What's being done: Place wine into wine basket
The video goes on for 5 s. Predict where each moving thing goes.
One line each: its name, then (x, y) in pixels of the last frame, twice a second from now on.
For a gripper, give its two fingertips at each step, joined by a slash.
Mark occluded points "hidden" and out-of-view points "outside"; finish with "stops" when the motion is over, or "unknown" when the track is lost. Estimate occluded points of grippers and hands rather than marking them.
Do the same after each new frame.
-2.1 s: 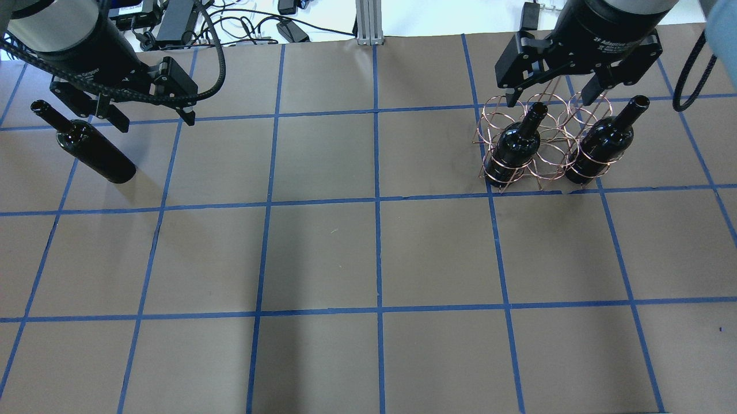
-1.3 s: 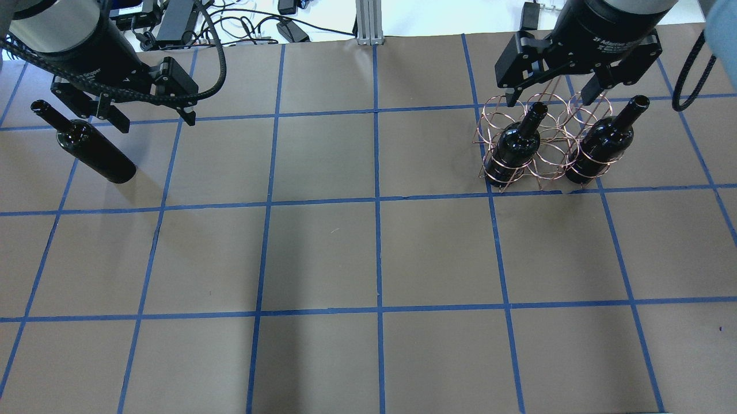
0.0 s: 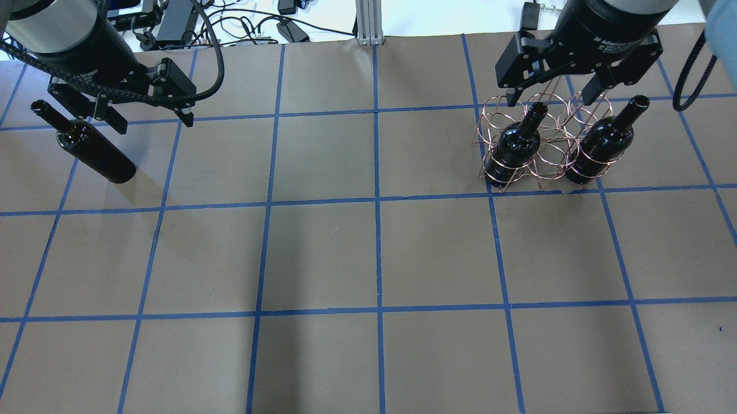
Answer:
dark wine bottle: (92, 147) (92, 147) (92, 147) (92, 147) (92, 147) (92, 147) (92, 147) (92, 147) (92, 147) (93, 146) (118, 128)
robot's left gripper: (127, 129)/(188, 122) (126, 130)/(187, 123) (119, 128)/(180, 123) (58, 112)/(118, 111) outside/(56, 94) outside/(50, 94) (17, 105)/(63, 100) (32, 111)/(69, 106) (40, 113)/(70, 109) (49, 112)/(64, 110) (70, 91)/(85, 89)
robot's right gripper: (512, 100)/(582, 100) (512, 100)/(582, 100) (512, 101)/(582, 100) (512, 101)/(582, 100) (512, 101)/(582, 100) (512, 102)/(582, 101) (515, 105)/(586, 103) (520, 110)/(592, 108) stops

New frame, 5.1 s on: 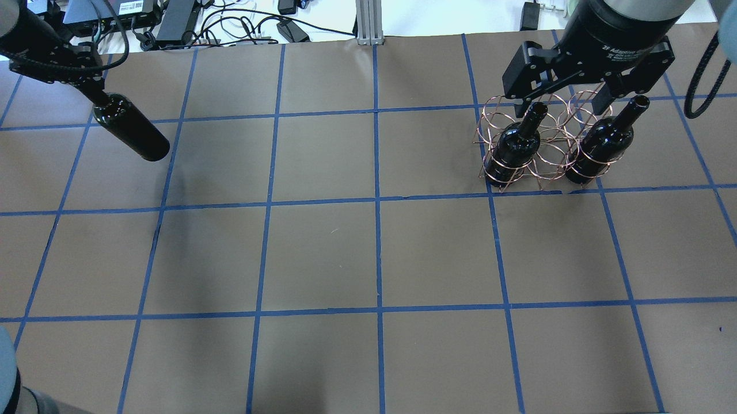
dark wine bottle: (127, 122) (205, 141) (263, 161) (279, 180) (294, 199) (301, 209) (306, 216) stops
robot's left gripper: (86, 85)/(102, 82) (167, 92)/(183, 88) (244, 131)/(260, 127) (271, 159)/(287, 156) (275, 169)/(292, 167) (278, 172)/(295, 170) (283, 176)/(300, 173) (272, 176)/(308, 172) (245, 158)/(297, 150) (161, 102)/(218, 91) (134, 102)/(192, 92)
robot's right gripper: (520, 111)/(592, 110) (520, 112)/(592, 110) (520, 112)/(592, 110) (519, 112)/(591, 110) (519, 113)/(591, 111) (519, 113)/(591, 111) (519, 114)/(591, 112) (519, 114)/(591, 112) (519, 114)/(591, 113) (518, 117)/(589, 114) (512, 131)/(581, 129)

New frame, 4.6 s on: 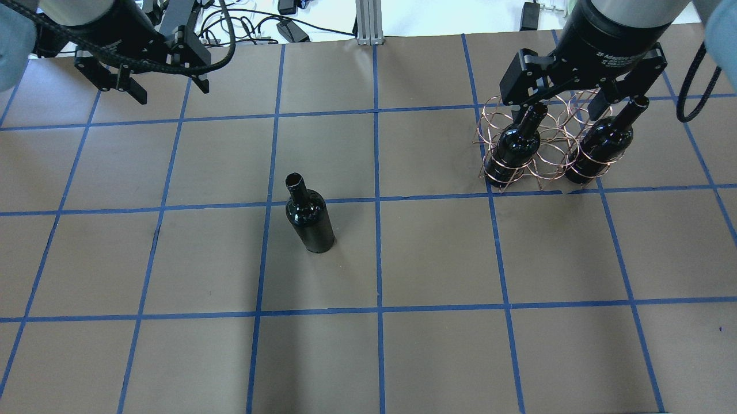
dark wine bottle: (310, 216) (309, 219) (309, 220) (309, 220) (309, 220) (309, 220) (309, 220) (309, 218) (309, 215) (368, 192) (431, 168)
robot's left gripper: (149, 98)/(206, 88) (132, 104)/(191, 94) (98, 110)/(160, 102) (83, 111)/(147, 106) (84, 114)/(148, 109) (87, 121)/(151, 116) stops
robot's right gripper: (518, 118)/(588, 116) (506, 128)/(575, 126) (398, 135)/(462, 131) (297, 172)/(356, 178) (266, 180)/(320, 192) (271, 189)/(322, 196) (278, 193)/(325, 199) (287, 196)/(316, 200) (294, 194)/(311, 197) (321, 160)/(340, 164) (415, 128)/(436, 131)

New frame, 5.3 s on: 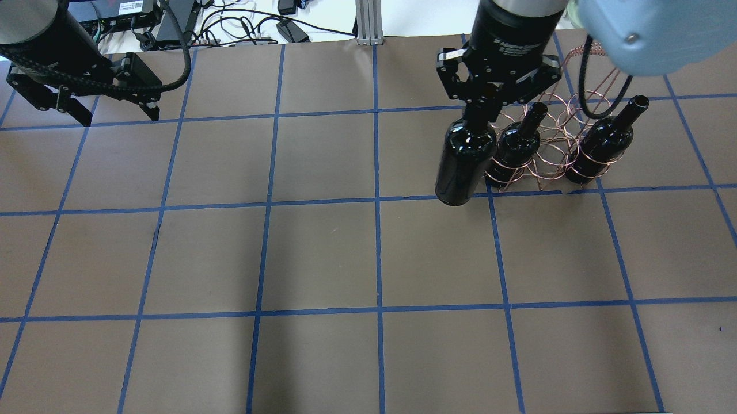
dark wine bottle: (465, 155) (542, 141) (596, 124) (595, 108) (585, 102) (580, 103) (576, 105) (574, 110) (566, 124) (559, 137) (560, 145)
robot's right gripper: (466, 115)/(489, 117) (562, 99)/(587, 99) (624, 74)/(649, 75) (619, 53)/(643, 55) (606, 51)/(628, 52) (597, 57)/(617, 57) (593, 61)/(613, 61) (588, 70)/(607, 69) (578, 83)/(596, 82) (570, 95)/(587, 95) (564, 95)/(596, 93)

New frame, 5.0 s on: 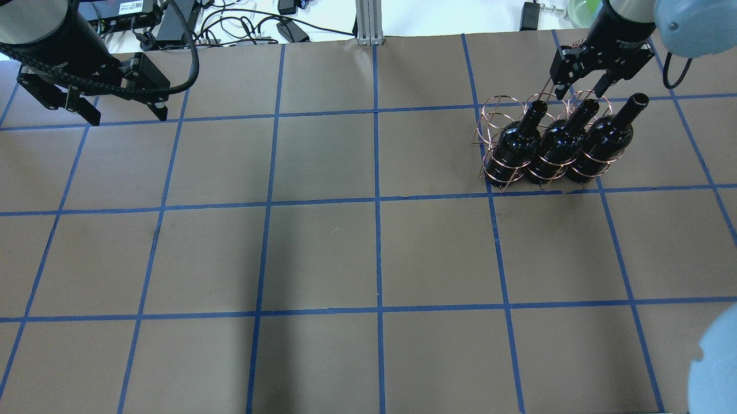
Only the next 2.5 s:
robot's right gripper: (564, 95)/(596, 93) (564, 82)/(617, 78) (572, 83)/(636, 78) (532, 103)/(599, 98) (511, 113)/(576, 108) (524, 100)/(592, 96)

